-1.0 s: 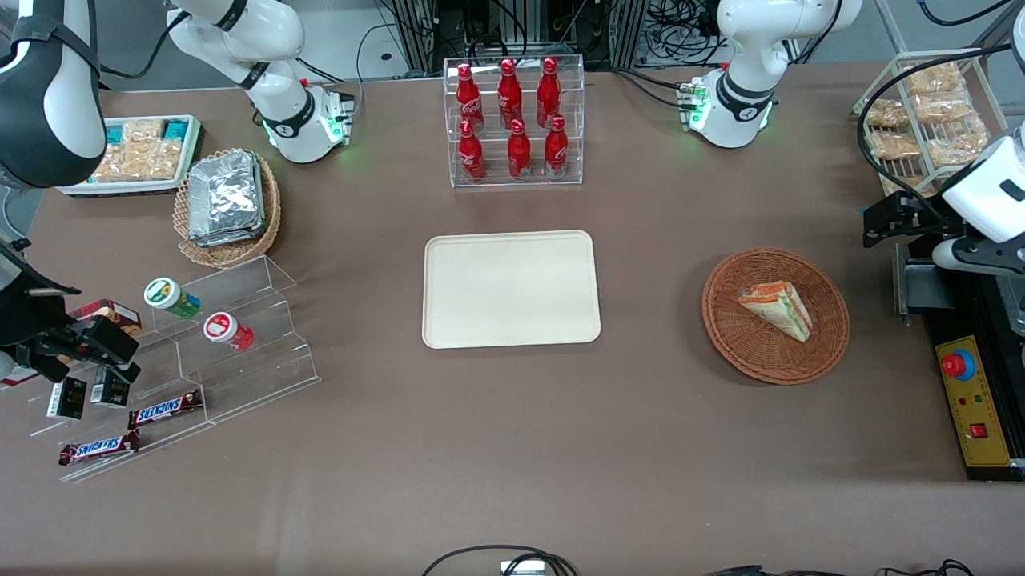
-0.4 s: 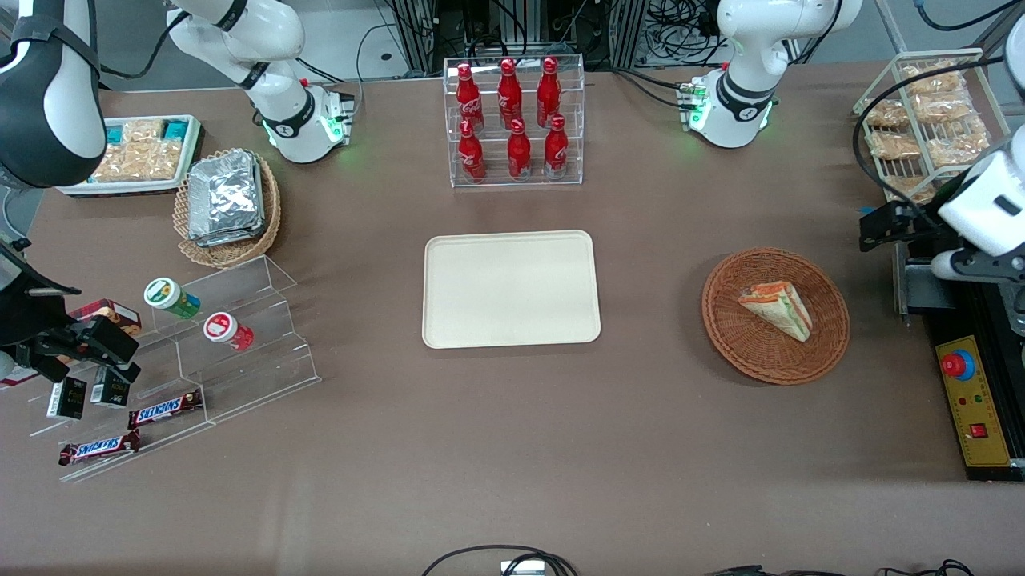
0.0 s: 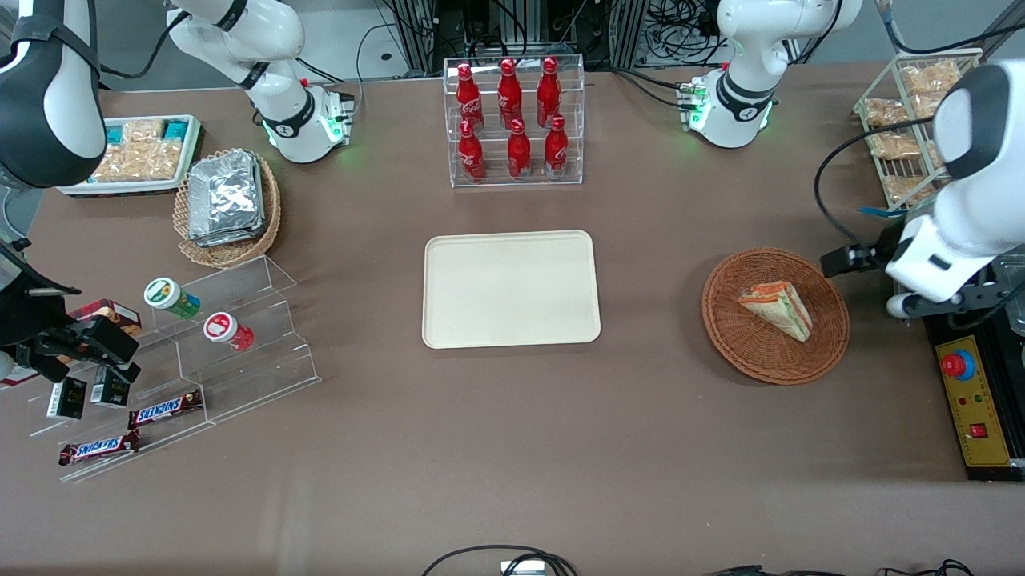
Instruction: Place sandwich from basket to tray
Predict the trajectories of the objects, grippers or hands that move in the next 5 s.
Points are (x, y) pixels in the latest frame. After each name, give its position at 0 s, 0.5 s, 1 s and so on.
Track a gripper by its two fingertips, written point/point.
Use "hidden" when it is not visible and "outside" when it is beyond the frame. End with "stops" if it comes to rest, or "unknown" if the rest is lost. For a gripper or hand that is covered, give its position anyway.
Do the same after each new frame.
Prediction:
wrapped triangular sandwich: (778, 309) (778, 309) (778, 309) (778, 309) (778, 309) (782, 309) (791, 309) (789, 309) (760, 309) (693, 305) (614, 293)
gripper: (827, 273)/(884, 264) (795, 298)/(838, 274) (780, 307)/(811, 276) (771, 317)/(797, 283) (772, 321)/(796, 288) (770, 321)/(791, 289) (775, 312)/(784, 300) (803, 306)/(809, 299) (770, 304)/(778, 298) (687, 291)/(697, 287) (603, 279)/(613, 278)

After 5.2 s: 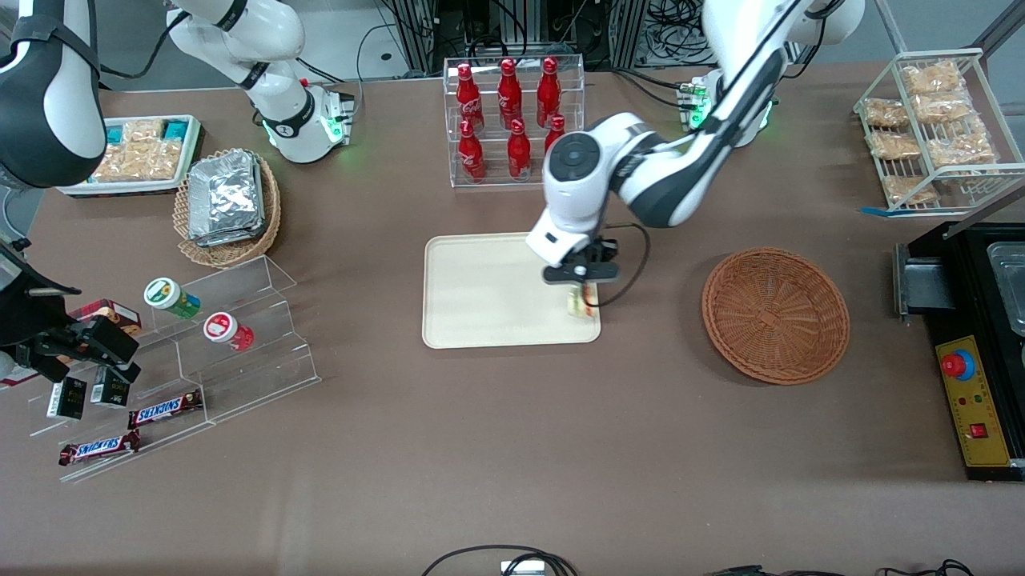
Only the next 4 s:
wrapped triangular sandwich: (581, 286) (563, 273) (559, 267) stops
gripper: (574, 271)/(584, 270) (554, 257)/(563, 258) (555, 254)/(564, 254) (556, 254)/(564, 254) (540, 255)/(575, 256) (549, 290)/(592, 284) (631, 341)/(675, 320) (717, 349)/(763, 323) (822, 306)/(877, 287)

